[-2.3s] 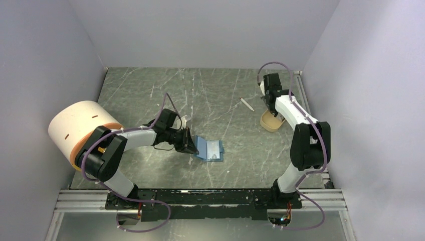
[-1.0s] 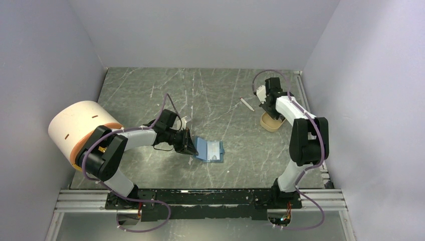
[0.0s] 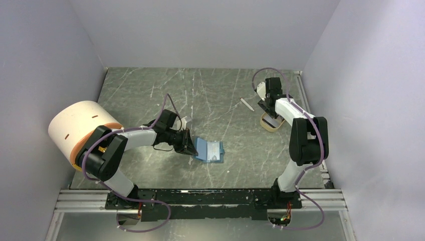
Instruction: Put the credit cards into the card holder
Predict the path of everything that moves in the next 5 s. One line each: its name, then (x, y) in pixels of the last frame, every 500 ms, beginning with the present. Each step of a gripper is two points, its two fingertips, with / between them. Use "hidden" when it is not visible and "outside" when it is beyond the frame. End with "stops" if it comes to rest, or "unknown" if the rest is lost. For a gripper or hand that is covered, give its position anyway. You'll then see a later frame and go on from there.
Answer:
robot's right gripper: (276, 113)/(284, 105) (277, 114)/(284, 107) (280, 111)/(284, 107) (281, 110)/(283, 108) (281, 110)/(281, 109) (270, 105)/(270, 104) (252, 98)/(252, 98) (228, 114)/(228, 114) (216, 136)/(216, 136) (214, 141)/(214, 141) (212, 143)/(212, 143)

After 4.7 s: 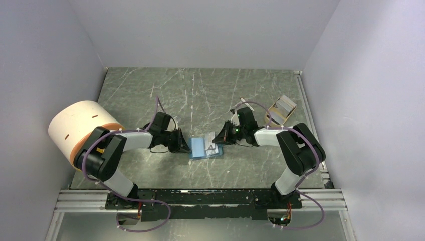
silver printed credit card: (211, 141) (209, 144) (209, 145) (207, 146) (204, 147) stops
robot's left gripper: (191, 151)/(191, 151) (191, 152)/(191, 152) (191, 152)/(191, 152) (191, 152)/(191, 152) (191, 152)/(191, 152) (191, 152)/(191, 152) (191, 152)/(192, 152) (196, 148)/(198, 147) (195, 149)/(198, 147) (196, 146)/(199, 144) (197, 145)/(198, 145)
robot's right gripper: (213, 141)/(213, 141) (211, 143)/(211, 144) (211, 147)/(211, 147) (210, 147)/(210, 147) (205, 148)/(208, 149) (205, 146)/(209, 147) (200, 148)/(204, 148) (202, 148)/(205, 148) (204, 148)/(207, 148) stops

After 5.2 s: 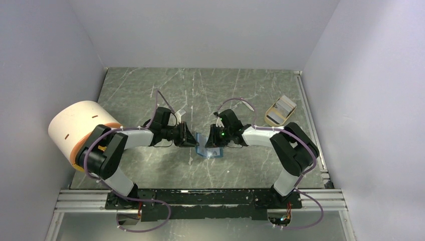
robot's right gripper: (206, 146)/(208, 146) (207, 147)/(210, 147) (209, 147)/(212, 147) (208, 146)/(210, 146) (207, 146)/(210, 146) (210, 146)/(215, 146) (220, 124)/(229, 124) (258, 98)/(269, 97) (278, 104)/(288, 102) (281, 105)/(291, 100) (281, 108)/(291, 102)

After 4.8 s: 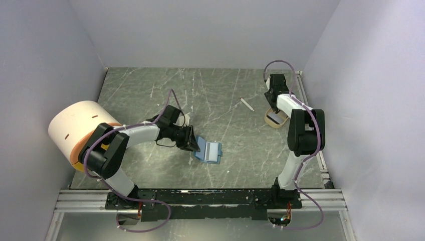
light grey credit card: hidden hidden hidden hidden hidden hidden (223, 120) (220, 126) (213, 138) (212, 142) (211, 145)
robot's right gripper: (280, 107)/(291, 102) (281, 110)/(291, 104) (283, 108)/(290, 104) (285, 106)/(288, 104) (277, 105)/(277, 104) (254, 105)/(255, 105) (235, 110)/(235, 110) (220, 137)/(220, 137) (214, 140)/(214, 140) (214, 141)/(214, 141) (213, 143)/(213, 143)

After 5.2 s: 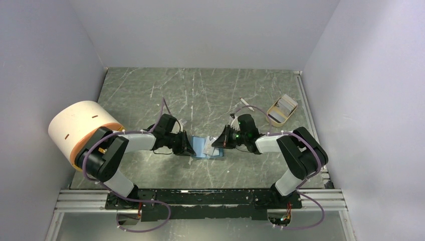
robot's right gripper: (212, 145)/(212, 145) (210, 147)/(210, 147) (208, 147)/(208, 147) (207, 146)/(210, 146) (209, 144)/(213, 145) (205, 146)/(209, 147) (203, 147)/(206, 148) (203, 147)/(207, 148) (200, 146)/(203, 148) (205, 145)/(207, 146) (208, 146)/(210, 146)

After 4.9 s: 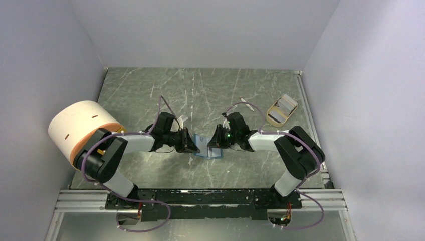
light grey credit card: (203, 146) (203, 146) (204, 145) (204, 145) (203, 145) (203, 143) (206, 144) (209, 144) (211, 147) (211, 150) (210, 150)
robot's left gripper: (199, 151)/(199, 151) (200, 149)/(200, 149) (202, 148)/(202, 147) (201, 149)/(202, 148) (198, 148)/(200, 147) (199, 143)/(199, 143) (203, 144)/(203, 144) (207, 143)/(208, 143) (204, 144)/(204, 144) (199, 145)/(200, 145) (197, 148)/(199, 147)
robot's right gripper: (208, 145)/(210, 146) (207, 145)/(209, 145) (207, 145)/(209, 145) (207, 145)/(209, 145) (207, 145)/(209, 145) (213, 143)/(216, 143) (211, 142)/(214, 143) (211, 142)/(213, 142) (227, 125)/(234, 126) (252, 104)/(264, 102) (273, 107)/(283, 102)

